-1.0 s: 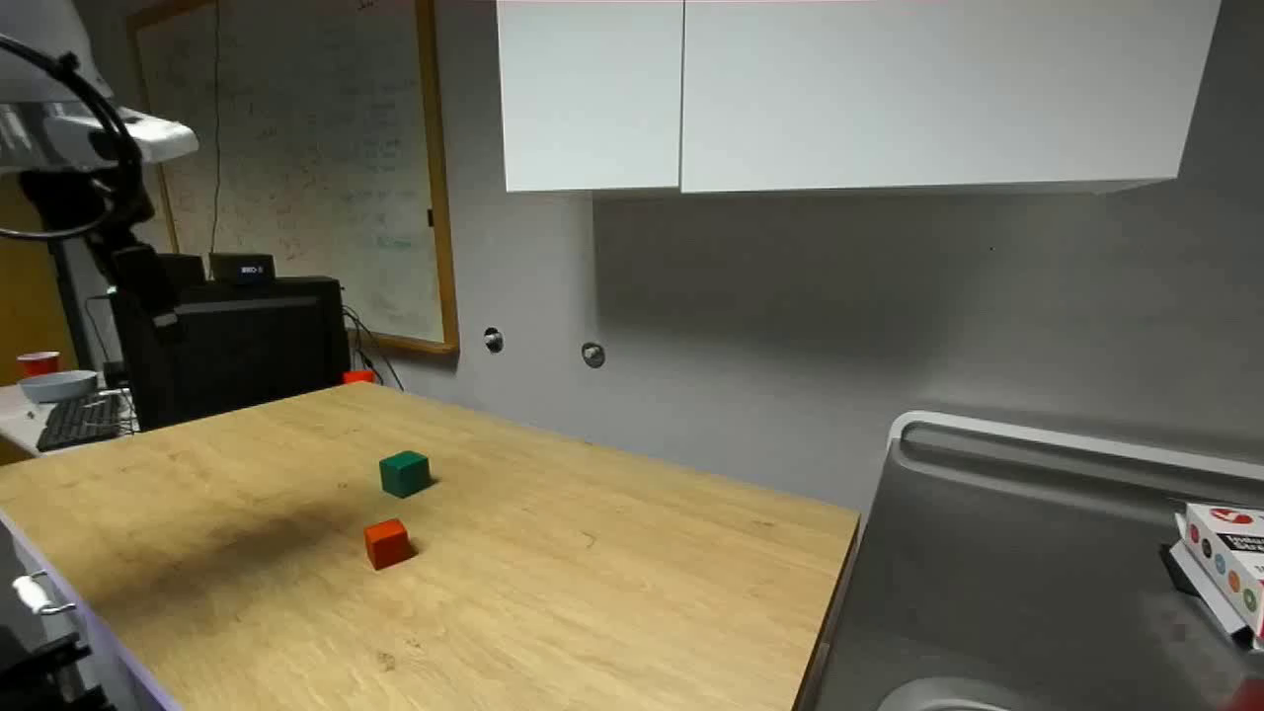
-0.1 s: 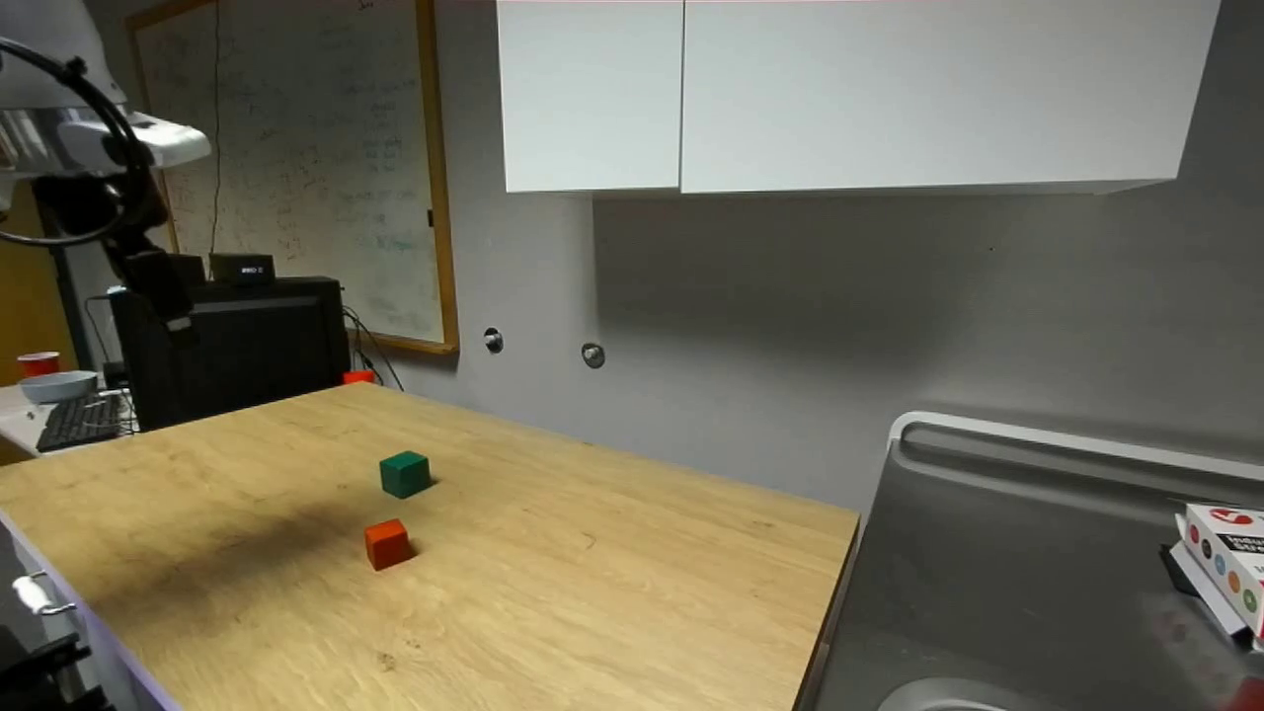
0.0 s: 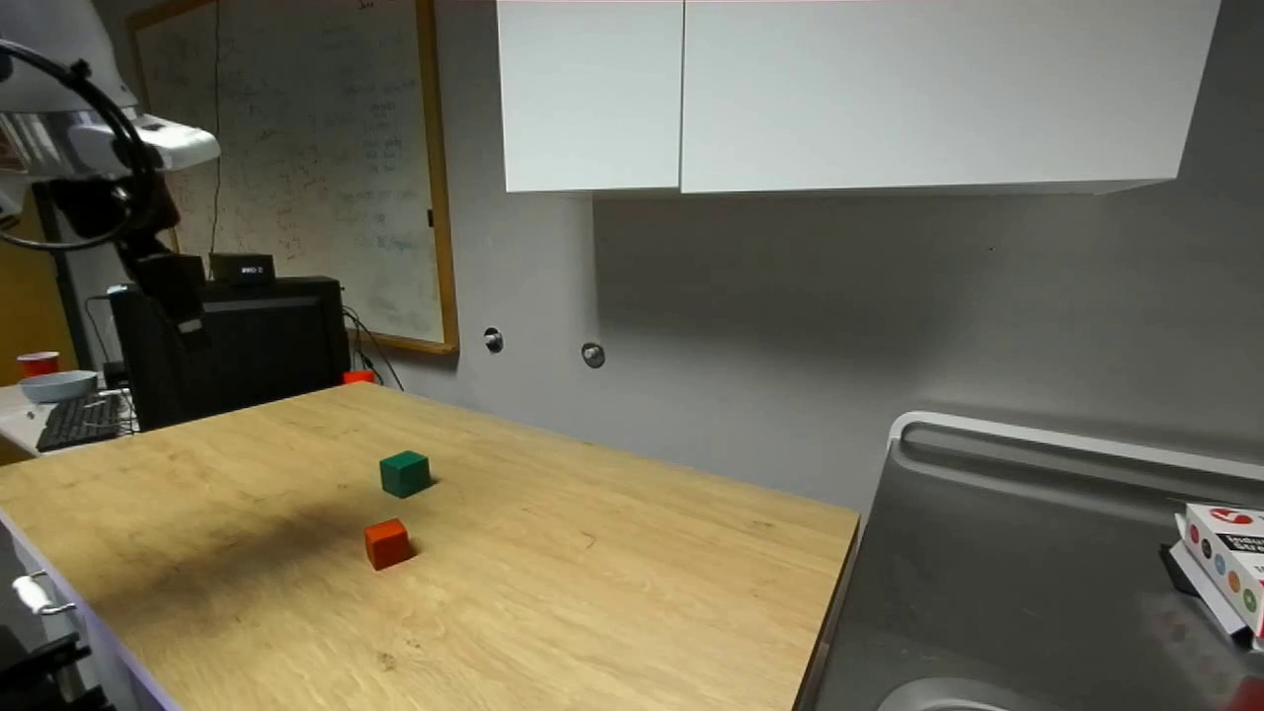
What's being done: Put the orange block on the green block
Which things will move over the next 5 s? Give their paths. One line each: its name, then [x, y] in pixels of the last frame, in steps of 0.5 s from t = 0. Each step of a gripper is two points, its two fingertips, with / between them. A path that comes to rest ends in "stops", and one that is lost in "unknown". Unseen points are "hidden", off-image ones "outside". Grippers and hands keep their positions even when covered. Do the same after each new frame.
orange block: [387, 543] [387, 543] [387, 543] [387, 543] [388, 544] [394, 541] [404, 515] [399, 470] [395, 432] [394, 442] [393, 450]
gripper: [199, 350]/[174, 323] [287, 407]/[276, 372] [330, 494]/[326, 451] [363, 539]/[356, 497] [392, 557]/[377, 521] [398, 564]/[388, 549] [420, 519]/[408, 508] [428, 443]/[415, 438] [403, 441]/[388, 437] [399, 456]/[384, 452] [413, 455]/[383, 448]

